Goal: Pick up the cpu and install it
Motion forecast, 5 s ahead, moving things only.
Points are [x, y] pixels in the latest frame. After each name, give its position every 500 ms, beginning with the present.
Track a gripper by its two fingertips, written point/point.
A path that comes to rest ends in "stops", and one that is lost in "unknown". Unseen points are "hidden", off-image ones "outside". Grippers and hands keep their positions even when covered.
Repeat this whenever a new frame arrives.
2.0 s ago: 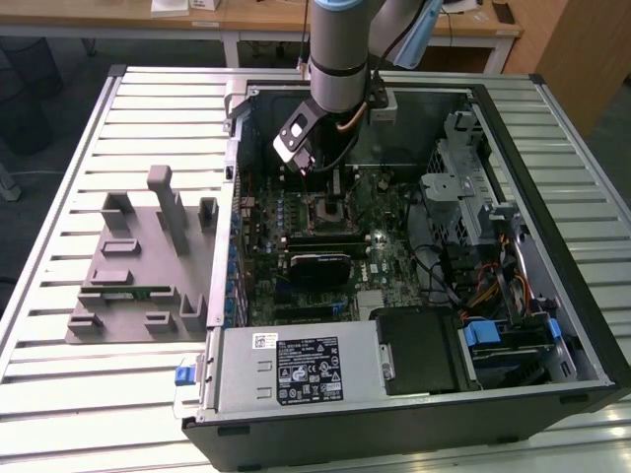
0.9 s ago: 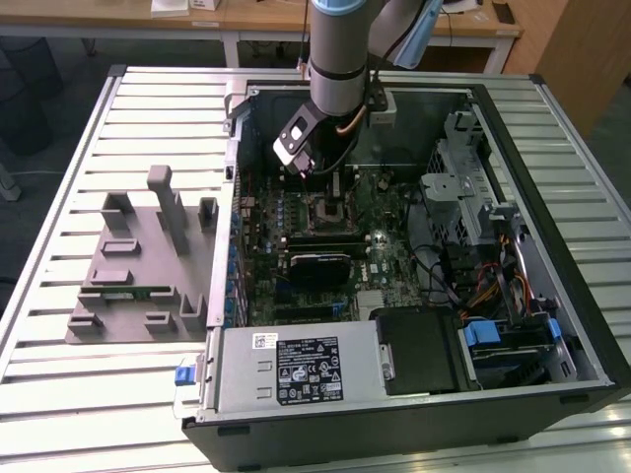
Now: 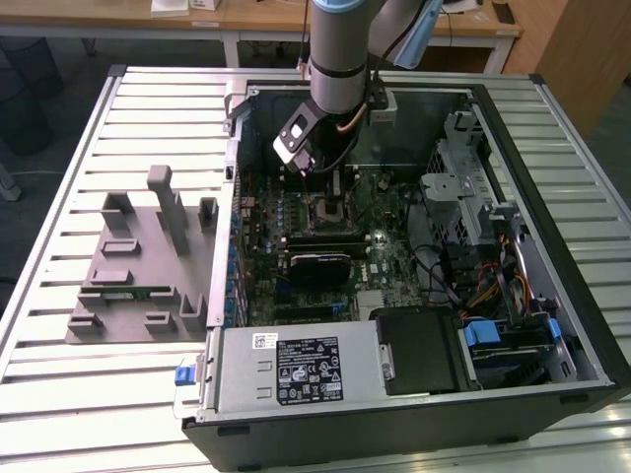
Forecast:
gripper: [324, 241]/[324, 241] [324, 237]/[324, 236] [325, 229]/[324, 229] [325, 222]/[325, 221] [326, 215]/[326, 215] [326, 215]/[326, 215] [326, 215]/[326, 215] [326, 215]/[326, 215] [326, 214]/[326, 213] [326, 210]/[326, 210] [327, 207]/[327, 207]

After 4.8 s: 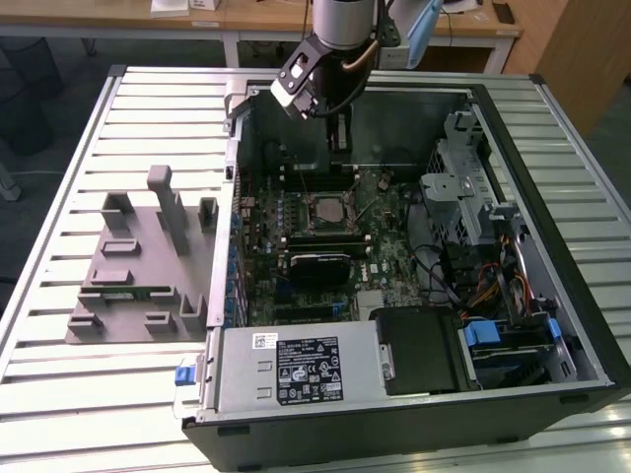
gripper: [326, 208]/[326, 208] [327, 205]/[327, 205] [327, 204]/[327, 204] [328, 204]/[328, 204] [330, 204]/[330, 204] [333, 204]/[333, 204] [336, 204]/[336, 203] [340, 204]/[339, 203] [343, 203]/[343, 203] [348, 203]/[348, 203] [354, 203]/[354, 202]

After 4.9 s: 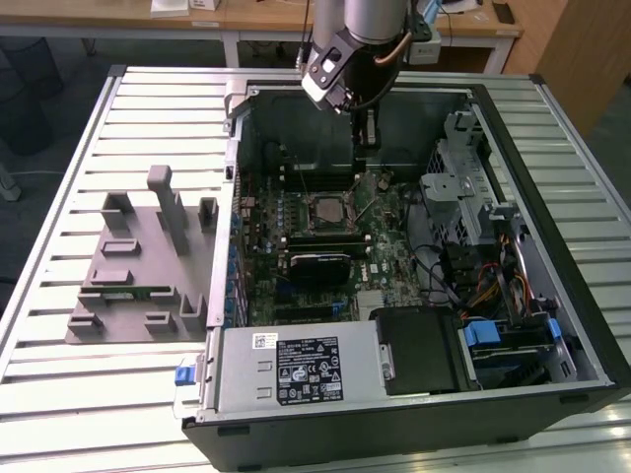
gripper: [353, 203]/[353, 202] [359, 202]/[358, 202] [366, 202]/[366, 202] [373, 202]/[373, 202] [378, 203]/[378, 202] [380, 204]/[380, 204] [382, 208]/[382, 208] [384, 211]/[384, 211] stops

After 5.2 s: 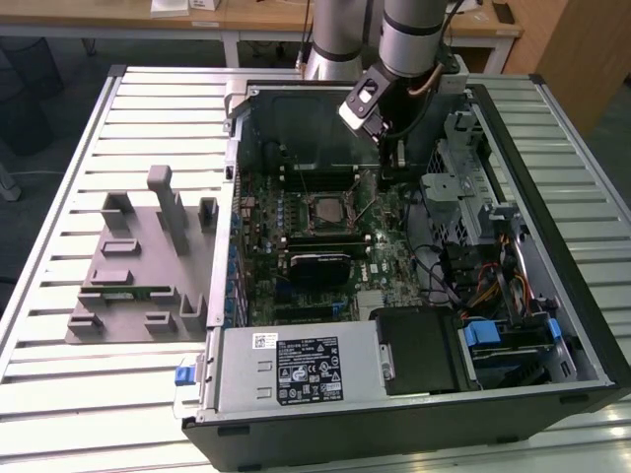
metal CPU socket load plate: [360, 197] [360, 197] [360, 197] [357, 196] [355, 196] [352, 195] [349, 194] [345, 197] [339, 202] [334, 206] [329, 210]
gripper: [386, 216]/[386, 216] [385, 217]/[385, 217] [382, 218]/[382, 217] [377, 218]/[377, 218] [372, 218]/[372, 218] [365, 219]/[365, 219] [358, 220]/[358, 219] [353, 221]/[353, 221] [349, 223]/[349, 222] [345, 226]/[345, 226] [341, 230]/[341, 229]

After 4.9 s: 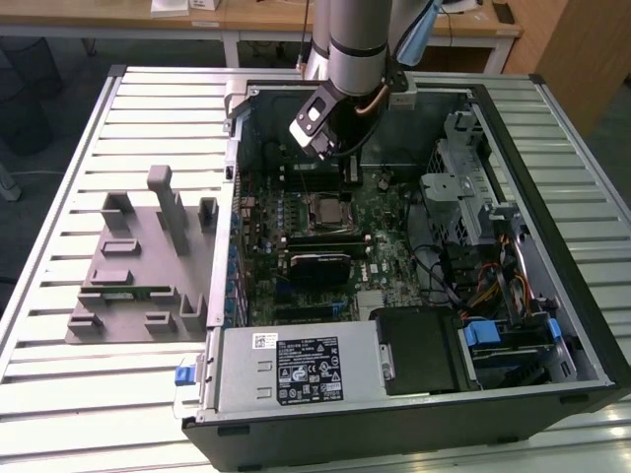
gripper: [342, 229]/[342, 229] [335, 231]/[335, 231] [327, 233]/[327, 233] stops

